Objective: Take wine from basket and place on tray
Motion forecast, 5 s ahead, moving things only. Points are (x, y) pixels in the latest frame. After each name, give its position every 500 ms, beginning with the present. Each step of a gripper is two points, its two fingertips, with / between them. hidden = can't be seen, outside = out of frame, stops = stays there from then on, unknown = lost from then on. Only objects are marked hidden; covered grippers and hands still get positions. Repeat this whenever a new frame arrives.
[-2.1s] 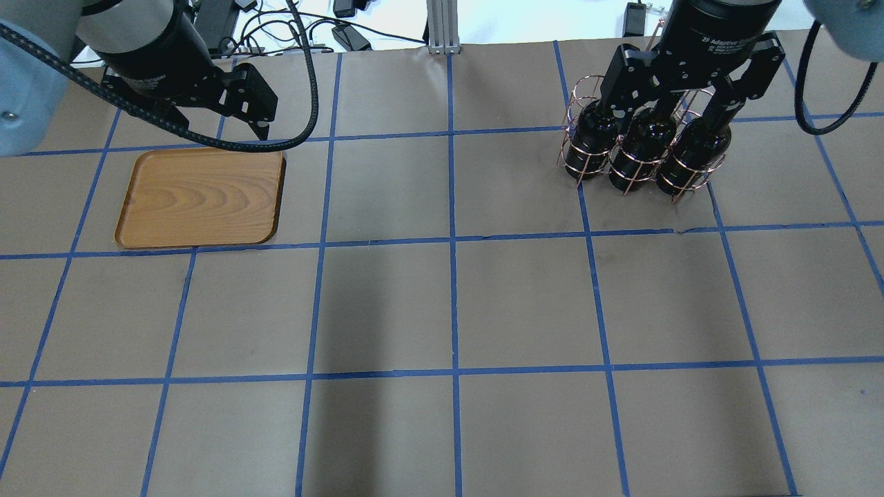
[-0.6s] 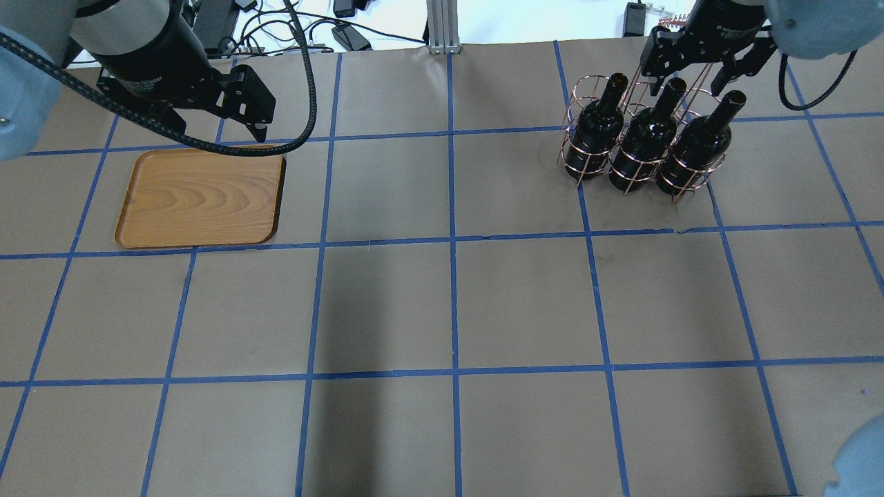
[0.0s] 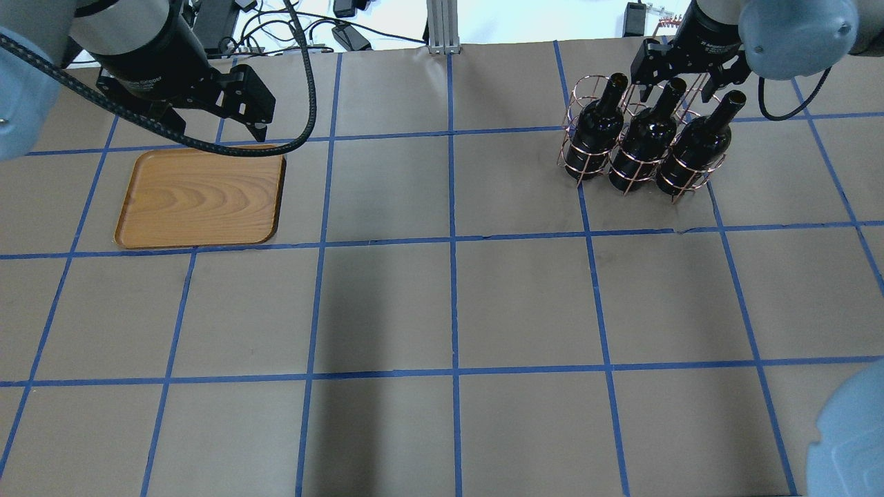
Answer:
dark wine bottle: (646, 139) (646, 139) (646, 139) (649, 132) (652, 121) (666, 116) (636, 135) (495, 190) (435, 220) (421, 236) (412, 246)
robot's right gripper: (647, 95)/(704, 96) (645, 100)/(697, 101) (646, 102)/(691, 102) (654, 104)/(680, 104) (656, 94)/(676, 95) (687, 52)/(711, 53) (659, 73)/(688, 74) (482, 145)/(508, 147) (404, 193)/(426, 196) (402, 213)/(422, 216) (389, 196)/(436, 204)

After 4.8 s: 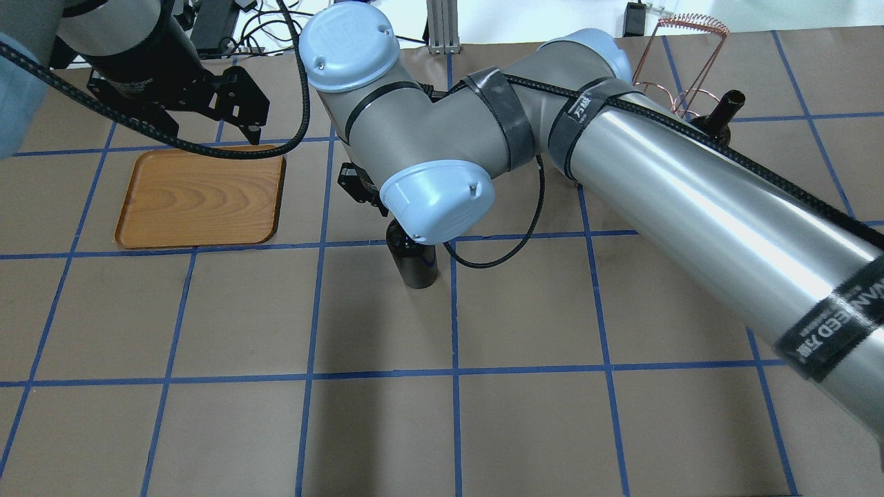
dark wine bottle: (412, 246) (412, 246) (412, 246) (412, 246) (412, 246) (412, 246) (413, 245) (412, 230) (380, 206) (266, 160) (180, 153)
robot's left gripper: (178, 134)/(254, 136) (178, 135)/(254, 138) (188, 139)/(263, 140) (262, 154)/(333, 152) (357, 187)/(422, 184) (379, 217)/(438, 219) (391, 225)/(427, 226) (401, 218)/(421, 218) (358, 190)/(378, 190) (230, 140)/(249, 140) (130, 134)/(149, 133)
robot's right gripper: (397, 210)/(423, 215) (422, 151)/(487, 156) (568, 102)/(645, 100) (607, 109)/(691, 104) (611, 110)/(695, 103) (609, 110)/(693, 103) stops

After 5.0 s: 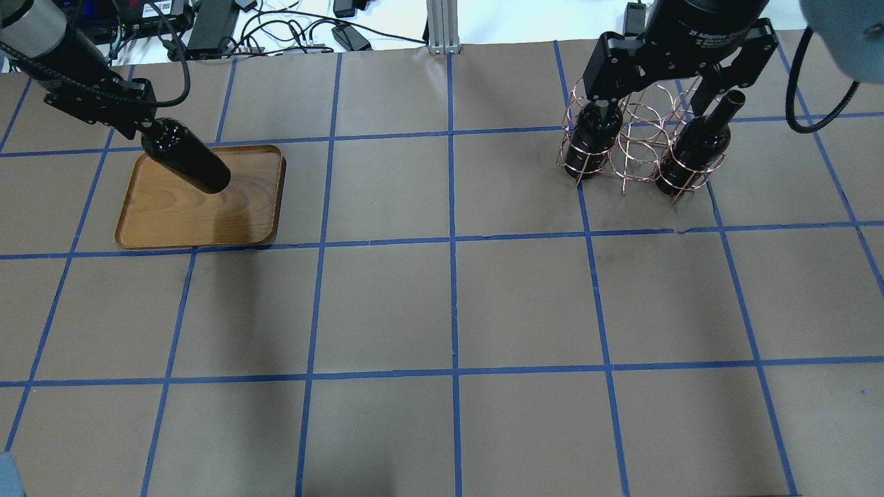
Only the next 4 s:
robot's left gripper: (134, 133)/(152, 132) (126, 143)/(144, 142) (125, 143)/(142, 143) (118, 145)/(145, 145) (76, 129)/(135, 129) (63, 121)/(138, 114) (167, 132)/(245, 120) (182, 119)/(261, 108) (166, 112)/(245, 100)

